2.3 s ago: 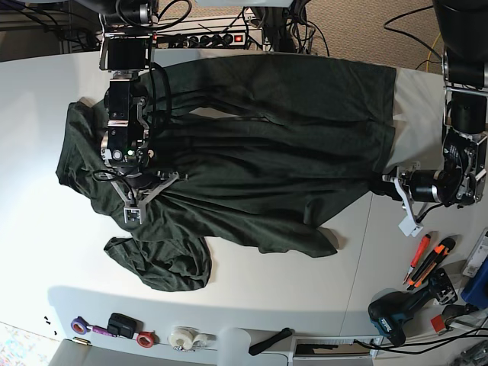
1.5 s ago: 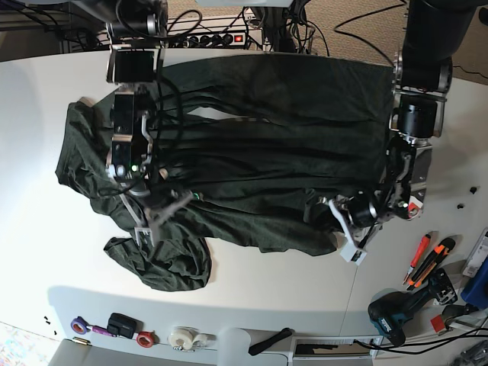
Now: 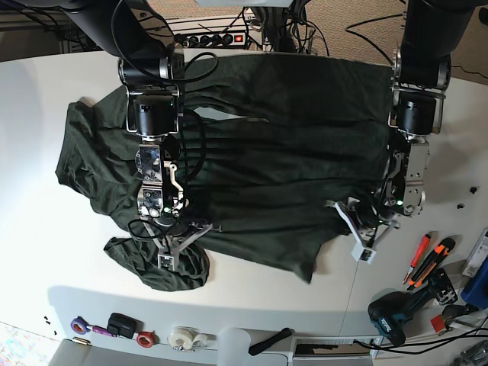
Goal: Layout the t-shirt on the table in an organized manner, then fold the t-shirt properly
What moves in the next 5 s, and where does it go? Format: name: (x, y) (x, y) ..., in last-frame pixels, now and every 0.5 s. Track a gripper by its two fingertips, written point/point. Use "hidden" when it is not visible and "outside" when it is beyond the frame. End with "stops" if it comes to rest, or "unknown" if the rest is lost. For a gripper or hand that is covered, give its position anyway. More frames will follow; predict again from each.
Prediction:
robot's left gripper: (343, 231)/(342, 230) (351, 233)/(350, 233) (344, 235)/(342, 235) (374, 250)/(360, 247) (331, 216)/(330, 216) (324, 191)/(323, 190) (323, 193)/(322, 192) (323, 193)/(322, 193) stops
robot's right gripper: (190, 231)/(189, 231) (185, 235)/(185, 235) (190, 253)/(189, 253) (149, 263)/(149, 263) (126, 182)/(126, 182) (89, 127)/(89, 127) (102, 102)/(101, 103) (94, 83)/(94, 83) (66, 176)/(65, 176) (114, 205)/(114, 205) (82, 235)/(82, 235)

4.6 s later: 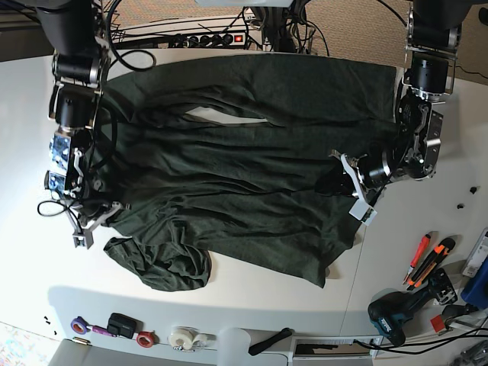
dark green t-shirt: (234, 164) (234, 164) (231, 164) (231, 164) (231, 164) (230, 164) (222, 164) (216, 165) stops
robot's left gripper: (319, 194)/(319, 194) (319, 194)/(319, 194) (321, 197)/(320, 196) (308, 200)/(307, 199) (308, 198)/(307, 198) (309, 198)/(308, 197) (309, 198)/(308, 198) (318, 209)/(306, 202) (317, 209)/(305, 201) (314, 208)/(302, 201) (315, 203)/(303, 195)
robot's right gripper: (113, 209)/(112, 209) (76, 248)/(76, 248) (71, 223)/(71, 223) (67, 180)/(66, 180) (70, 204)/(69, 204) (91, 182)/(91, 182) (60, 183)/(60, 183) (59, 240)/(56, 237) (45, 144)/(45, 141) (84, 89)/(82, 86) (105, 91)/(103, 84)

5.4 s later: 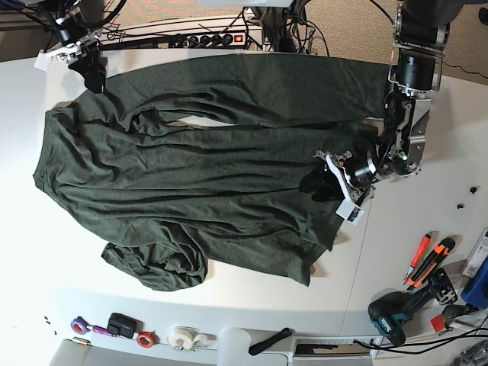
robot's left gripper: (315, 201)/(303, 193) (315, 200)/(303, 192) (315, 199)/(303, 192) (315, 199)/(303, 192) (317, 197)/(305, 191) (316, 197)/(304, 191) (315, 197)/(304, 191) (316, 197)/(304, 191) (374, 206)/(362, 203) (429, 147)/(420, 147) (424, 102)/(416, 103)
robot's right gripper: (105, 87)/(104, 81) (85, 93)/(86, 84) (89, 101)/(89, 90) (102, 106)/(101, 96) (113, 85)/(109, 76) (103, 72)/(94, 63) (105, 91)/(95, 81) (113, 101)/(112, 101) (117, 97)/(116, 96) stops

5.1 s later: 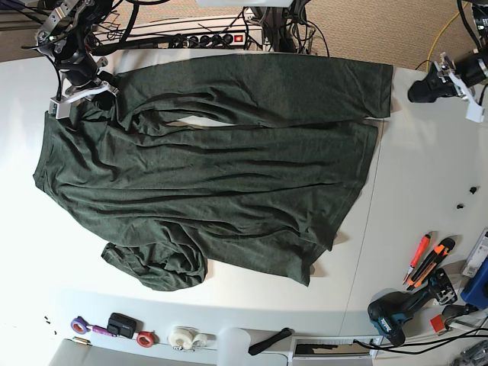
dark green t-shirt: (215, 165) (215, 165) (215, 165) (213, 163) (210, 161) (208, 163) (206, 163) (206, 164) (205, 173) (202, 180) (199, 179)
robot's left gripper: (420, 100)/(413, 101) (398, 96)/(388, 94) (378, 93)/(369, 90) (373, 88)/(372, 87) (362, 64)/(362, 64) (396, 77)/(395, 77) (398, 77)/(397, 77) (420, 82)/(419, 81) (425, 126)/(425, 126) (407, 165)/(406, 164) (353, 165)/(352, 164)
robot's right gripper: (118, 97)/(117, 96) (118, 97)/(117, 96) (118, 97)/(117, 96) (115, 88)/(114, 87) (101, 77)/(100, 77) (85, 77)/(85, 77) (76, 66)/(75, 66) (78, 58)/(77, 58) (75, 88)/(75, 88) (67, 101)/(66, 101) (82, 110)/(81, 110)

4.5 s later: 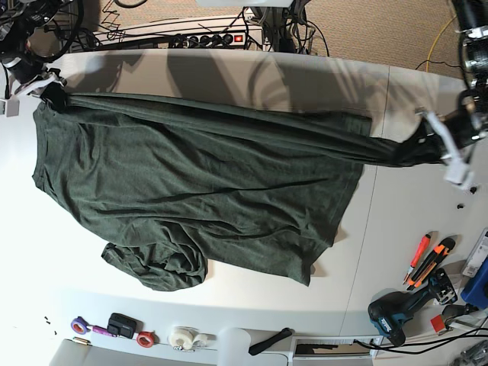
dark green t-shirt: (202, 180) (199, 179) (199, 182) (199, 181) (198, 180) (197, 178) (197, 178) (197, 178) (197, 178) (197, 178) (200, 169)
robot's left gripper: (401, 165)/(400, 164) (353, 164)/(353, 163) (363, 179)/(362, 179) (362, 156)/(361, 155) (380, 168)/(365, 159) (400, 188)/(384, 179) (404, 198)/(388, 188) (404, 174)/(388, 166) (389, 135)/(374, 131) (364, 125)/(352, 123) (361, 101)/(360, 101)
robot's right gripper: (66, 102)/(66, 101) (83, 109)/(82, 109) (70, 119)/(69, 118) (69, 114)/(68, 114) (59, 125)/(45, 120) (22, 107)/(12, 98) (54, 95)/(50, 85) (76, 106)/(75, 105) (71, 102)/(70, 101) (71, 102)/(70, 101) (72, 93)/(71, 92)

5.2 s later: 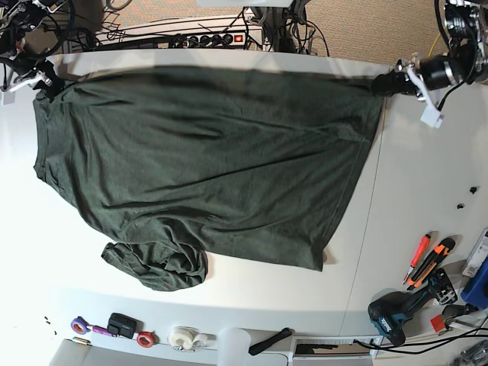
dark green t-shirt: (202, 163) (200, 161) (199, 159) (195, 168) stops
robot's left gripper: (377, 95)/(376, 95) (370, 67)/(369, 67) (367, 91)/(366, 90) (377, 147)/(376, 146) (380, 147)/(378, 146) (389, 150)/(377, 143) (390, 150)/(378, 144) (390, 150)/(378, 144) (376, 181)/(376, 181) (335, 165)/(335, 164) (337, 142)/(337, 142)
robot's right gripper: (64, 88)/(63, 87) (62, 79)/(61, 78) (60, 93)/(59, 92) (58, 108)/(57, 107) (55, 103)/(55, 102) (58, 105)/(52, 100) (58, 110)/(50, 103) (29, 110)/(20, 104) (7, 156)/(7, 156) (31, 156)/(31, 156) (56, 125)/(56, 125)

